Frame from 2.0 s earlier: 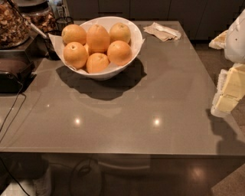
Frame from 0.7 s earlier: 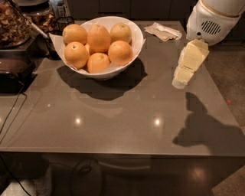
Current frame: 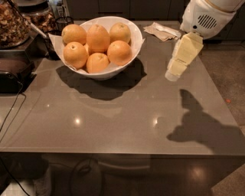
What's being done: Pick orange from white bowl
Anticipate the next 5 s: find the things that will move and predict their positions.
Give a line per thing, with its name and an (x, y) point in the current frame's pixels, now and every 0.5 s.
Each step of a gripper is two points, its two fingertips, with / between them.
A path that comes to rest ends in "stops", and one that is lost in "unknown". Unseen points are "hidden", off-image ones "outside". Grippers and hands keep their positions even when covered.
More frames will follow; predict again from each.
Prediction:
robot gripper: (171, 78)/(181, 28) (153, 61)/(163, 16) (144, 48)/(154, 5) (136, 45)/(147, 4) (122, 39)/(132, 2) (119, 40)/(129, 3) (115, 40)/(125, 4) (107, 41)/(116, 6) (102, 40)/(110, 7) (97, 38)/(105, 6) (95, 38)/(103, 7)

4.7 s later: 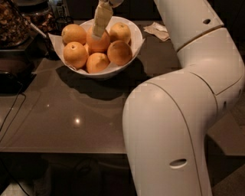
orange: (98, 39) (98, 39) (98, 39) (98, 39) (98, 39) (98, 39) (98, 39) (98, 39) (98, 38) (98, 37) (98, 29)
robot gripper: (96, 37)/(104, 5) (95, 39)/(103, 7) (94, 40)/(102, 9) (93, 41)/(101, 11) (92, 43)/(99, 12) (91, 45)/(99, 15) (92, 47)/(100, 18) (94, 50)/(101, 23) (95, 49)/(101, 27) (95, 47)/(101, 27) (96, 40)/(101, 19)

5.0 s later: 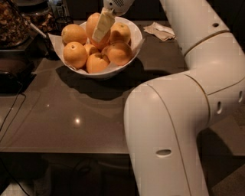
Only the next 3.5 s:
orange: (98, 29) (97, 28) (97, 26) (99, 24) (100, 27) (101, 31) (104, 32) (106, 33)
robot gripper: (96, 40)/(101, 19) (96, 40)/(101, 17) (96, 38)/(101, 16) (97, 37)/(102, 13) (98, 41)/(103, 16) (98, 45)/(104, 20) (100, 48)/(106, 20) (101, 49)/(108, 20)

